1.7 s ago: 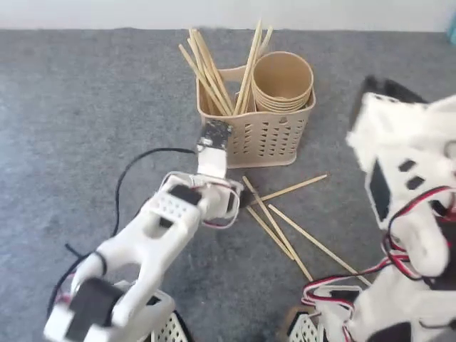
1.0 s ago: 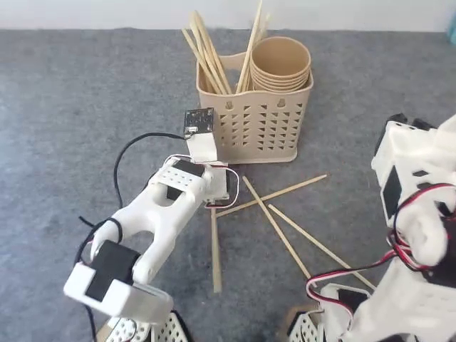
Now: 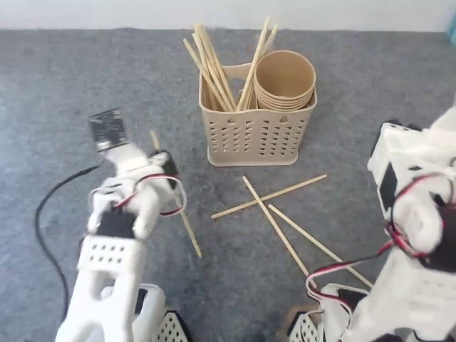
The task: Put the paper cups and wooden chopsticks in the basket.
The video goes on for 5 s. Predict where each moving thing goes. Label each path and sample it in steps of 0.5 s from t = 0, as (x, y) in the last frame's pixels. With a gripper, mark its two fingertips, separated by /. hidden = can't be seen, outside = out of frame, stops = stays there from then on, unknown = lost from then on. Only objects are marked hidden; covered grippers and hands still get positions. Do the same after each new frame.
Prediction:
wooden chopstick: (176, 194) (168, 185) (161, 175) (157, 172) (157, 172) (157, 172) (157, 173) (152, 169) (141, 128) (146, 66) (189, 38)
left gripper: (155, 154)/(164, 152) (142, 140)/(153, 136) (128, 125)/(143, 120) (125, 127)/(143, 120) (129, 140)/(150, 131) (131, 144)/(152, 133) (133, 143)/(149, 133) (130, 133)/(137, 131) (117, 76)/(125, 73) (108, 13)/(118, 12) (160, 0)/(170, 0)
right gripper: (394, 120)/(411, 125) (369, 166)/(386, 167) (345, 211)/(362, 210) (330, 232)/(347, 229) (323, 237)/(339, 232) stops

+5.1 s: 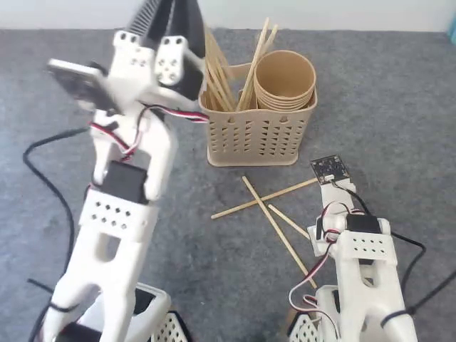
wooden chopstick: (199, 34) (216, 63) (237, 79) (242, 83) stops
wooden chopstick: (322, 247) (322, 247) (322, 247) (322, 247) (322, 247) (318, 250) (313, 254) hidden (264, 101) (236, 50) (241, 73)
left gripper: (174, 0)/(183, 0) (200, 19)/(208, 20) (154, 52)/(200, 55) (112, 127)/(163, 123) (103, 169)/(148, 160) (108, 172)/(150, 163) (114, 171)/(155, 164) (121, 171)/(163, 165) stops
right gripper: (323, 239)/(339, 234) (323, 239)/(339, 234) (323, 239)/(339, 234) (313, 238)/(328, 231) (301, 235)/(316, 227) (289, 231)/(300, 225) (282, 227)/(289, 223) (271, 179)/(280, 176) (255, 85)/(265, 84) (227, 14)/(237, 12) (242, 22)/(256, 20)

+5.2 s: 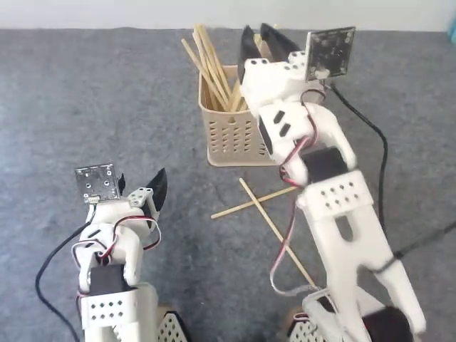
wooden chopstick: (278, 234) (278, 234) (278, 234) (278, 234) (278, 234) (262, 245) (235, 264) (231, 265) (221, 205) (183, 86) (173, 42)
left gripper: (123, 173)/(165, 167) (168, 187)/(209, 185) (206, 196)/(244, 198) (221, 191)/(248, 192) (233, 195)/(258, 194) (236, 202)/(251, 202) (239, 209)/(246, 209) (245, 209)/(253, 211) (226, 151)/(238, 151) (160, 46)/(172, 46) (139, 10)/(161, 11)
right gripper: (247, 26)/(263, 24) (303, 111)/(319, 112) (345, 184)/(362, 187) (338, 204)/(354, 206) (339, 205)/(356, 207) (340, 208)/(356, 209) stops

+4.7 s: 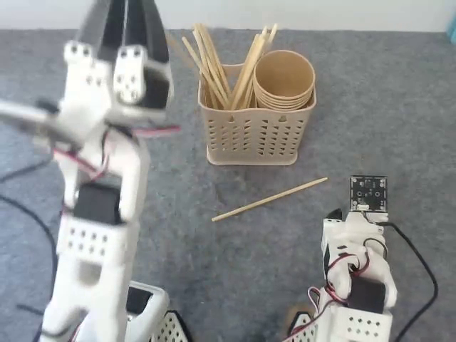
wooden chopstick: (162, 30) (181, 50) (199, 69) (205, 78) stops
left gripper: (127, 0)/(138, 0) (146, 16)/(176, 18) (166, 32)/(214, 36) (134, 74)/(196, 73) (117, 139)/(177, 134) (121, 176)/(174, 169) (125, 181)/(177, 178) (126, 182)/(177, 178) (126, 181)/(177, 177) (132, 187)/(182, 184) (139, 193)/(186, 191)
right gripper: (339, 209)/(356, 210) (344, 207)/(360, 210) (349, 206)/(364, 210) (357, 199)/(372, 204) (355, 186)/(368, 190) (344, 176)/(357, 181) (321, 175)/(335, 183) (316, 178)/(329, 187) (316, 177)/(327, 187) stops

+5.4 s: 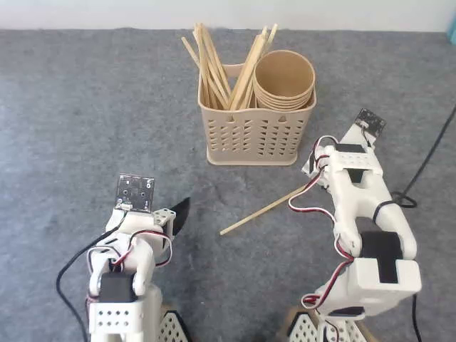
wooden chopstick: (275, 204) (276, 205) (289, 210) (326, 155) (312, 69) (280, 65) (260, 92) (258, 106) stops
left gripper: (144, 197)/(190, 197) (145, 197)/(157, 194) (145, 196)/(153, 194) (145, 196)/(153, 194) (145, 196)/(153, 193) (145, 195)/(153, 192) (145, 194)/(152, 191) (145, 194)/(152, 191) (144, 193)/(152, 189) (144, 195)/(152, 192) (145, 204)/(153, 202)
right gripper: (320, 177)/(325, 182) (321, 175)/(326, 181) (329, 170)/(335, 175) (356, 114)/(363, 118) (347, 28)/(357, 31) (302, 10)/(312, 10) (269, 27)/(284, 26) (283, 56)/(296, 55) (341, 120)/(349, 120) (373, 175)/(379, 175) (353, 200)/(361, 200)

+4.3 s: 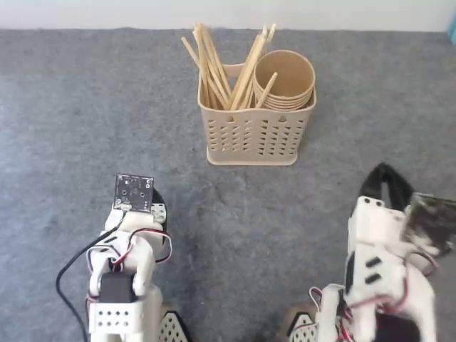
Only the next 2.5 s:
left gripper: (144, 192)/(152, 188) (145, 201)/(153, 198) (146, 209)/(154, 208) (147, 217)/(155, 216) stops
right gripper: (380, 165)/(386, 165) (361, 190)/(368, 190) (342, 214)/(350, 214) (326, 235)/(335, 235) stops

